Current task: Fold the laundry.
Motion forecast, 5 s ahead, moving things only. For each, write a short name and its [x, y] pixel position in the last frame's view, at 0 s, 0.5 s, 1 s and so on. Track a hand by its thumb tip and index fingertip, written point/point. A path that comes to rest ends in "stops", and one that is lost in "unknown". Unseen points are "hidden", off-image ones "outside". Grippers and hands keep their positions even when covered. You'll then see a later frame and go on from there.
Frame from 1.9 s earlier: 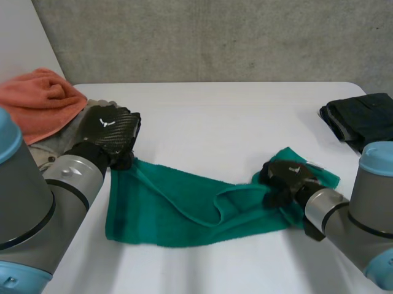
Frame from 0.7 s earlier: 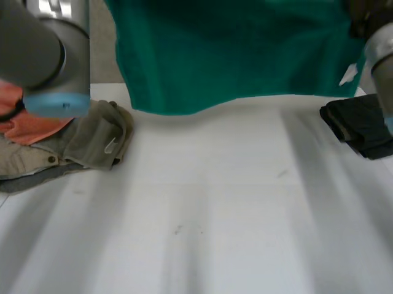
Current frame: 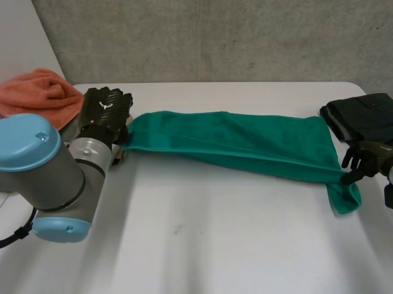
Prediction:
green towel: [244, 147] [243, 153] [243, 159] [243, 162] stops
left robot hand: [124, 142]/[130, 127] [136, 170]/[144, 152] [147, 198]/[159, 176] [156, 209]/[168, 185] [160, 198]/[171, 175] [159, 196]/[170, 172] [156, 195]/[168, 170] [159, 196]/[171, 172] [163, 195]/[175, 173] [165, 194]/[176, 172] [166, 199]/[178, 176]
right robot hand: [343, 180]/[344, 166] [345, 189]/[341, 173] [347, 198]/[338, 180] [347, 205]/[335, 186] [344, 210]/[332, 191] [343, 211]/[332, 192] [342, 209]/[331, 190] [340, 210]/[329, 190] [338, 213]/[327, 194] [338, 215]/[327, 196] [338, 217]/[326, 198]

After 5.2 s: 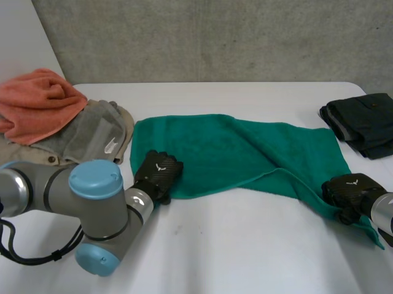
green towel: [244, 162] [248, 165] [252, 168] [245, 99] [234, 134] [234, 139] [237, 139] [238, 148] [240, 157] [239, 164] [234, 165]
left robot hand: [166, 201]/[178, 178] [143, 193]/[153, 172] [120, 184]/[128, 165] [126, 72]/[132, 50] [127, 133]/[135, 112] [116, 141]/[124, 121] [108, 135]/[116, 115] [128, 131]/[136, 104] [148, 126]/[155, 94] [156, 131]/[164, 91] [146, 148]/[156, 100]
right robot hand: [338, 217]/[326, 198] [353, 202]/[340, 186] [369, 187]/[353, 173] [359, 70]/[351, 50] [325, 156]/[317, 141] [337, 169]/[329, 156] [354, 163]/[347, 149] [350, 150]/[342, 126] [346, 137]/[338, 104] [324, 135]/[315, 97] [276, 146]/[264, 113]

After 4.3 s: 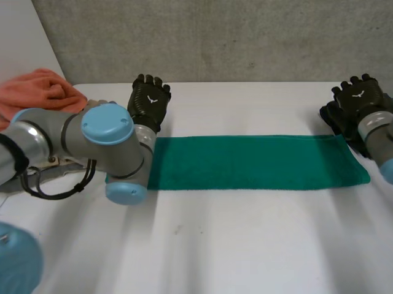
green towel: [241, 163] [236, 165] [232, 166] [227, 168] [223, 171] [220, 174] [217, 176] [217, 177] [214, 178] [211, 176] [212, 171]
left robot hand: [160, 124]/[167, 88] [150, 141]/[159, 96] [140, 158]/[151, 105] [131, 175]/[142, 114] [135, 166]/[146, 103] [139, 156]/[150, 92] [187, 149]/[199, 86] [188, 177]/[199, 122] [191, 181]/[207, 128] [195, 163]/[218, 106] [195, 165]/[218, 108]
right robot hand: [344, 130]/[335, 90] [295, 142]/[285, 107] [246, 154]/[234, 123] [198, 165]/[184, 140] [205, 172]/[184, 137] [212, 178]/[184, 134] [243, 165]/[230, 108] [251, 185]/[232, 136] [246, 208]/[222, 160] [229, 216]/[204, 167] [226, 196]/[207, 156]

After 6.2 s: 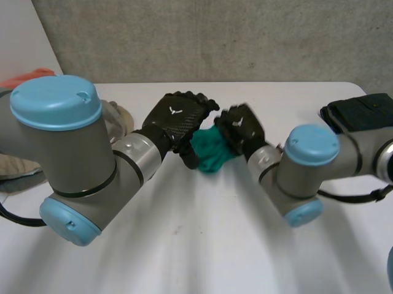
green towel: [217, 147] [352, 51] [375, 110] [373, 110] [373, 110] [373, 110] [373, 110] [373, 110] [373, 110] [373, 110] hidden
orange towel: [38, 105] hidden [38, 105] [38, 105] [38, 105] [42, 104] [203, 177] [236, 191] [238, 190] [246, 156] [227, 176]
left robot hand: [193, 166]/[217, 108] [202, 147]/[226, 84] [212, 169]/[239, 105] [222, 157]/[254, 84] [65, 77]/[63, 15] [45, 94]/[50, 72] [191, 165]/[207, 118] [170, 179]/[184, 115] [200, 204]/[210, 178] [190, 141]/[200, 113] [179, 164]/[191, 116]
right robot hand: [232, 151]/[217, 123] [366, 59]/[360, 36] outside outside [345, 101]/[329, 36] [311, 192]/[284, 138] [323, 169]/[306, 109] [323, 198]/[300, 140] [281, 209]/[266, 187] [320, 105]/[309, 85] [274, 157]/[250, 108]

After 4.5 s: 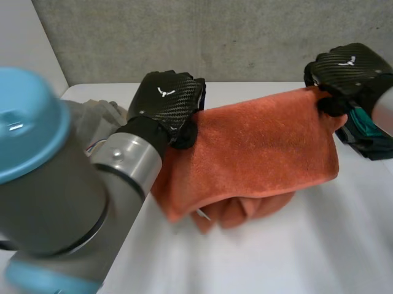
orange towel: [246, 156] [227, 176] [228, 176] [228, 172] [207, 165] [202, 150] [224, 134] [225, 117] [229, 111] [236, 129] [242, 144]
left robot hand: [190, 141]/[200, 113] [179, 164]/[191, 116] [175, 208]/[191, 169] [173, 171]/[183, 147] [168, 103]/[179, 74] [157, 71]/[168, 39] [120, 93]/[129, 68] [145, 65]/[153, 43] [142, 107]/[149, 85] [141, 119]/[148, 99] [135, 129]/[143, 109]
right robot hand: [320, 105]/[309, 85] [274, 157]/[250, 108] [296, 207]/[269, 156] [296, 205]/[273, 154] [278, 173]/[270, 130] [251, 172]/[251, 153] [327, 98]/[314, 80] [311, 87]/[298, 69] [303, 131]/[290, 113] [312, 161]/[304, 144] [331, 174]/[325, 156]

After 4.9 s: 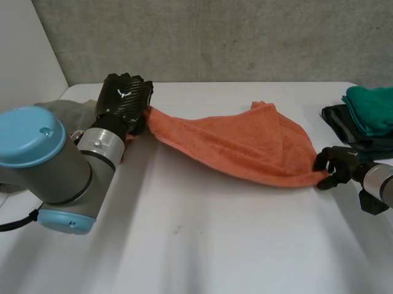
orange towel: [243, 144] [240, 142] [233, 76] [230, 63] [230, 97] [230, 132] [238, 169] [252, 65] [235, 89] [230, 174] [236, 185]
left robot hand: [140, 129]/[147, 110] [116, 129]/[124, 104] outside outside outside [123, 162]/[131, 142] [121, 202]/[131, 182] outside [130, 165]/[138, 144] [120, 220]/[132, 196] [121, 213]/[130, 190]
right robot hand: [319, 186]/[316, 168] [377, 123]/[365, 106] outside outside outside [365, 159]/[359, 146] [379, 190]/[361, 172] outside [334, 162]/[322, 144] [369, 195]/[361, 175] [357, 176]/[347, 157]

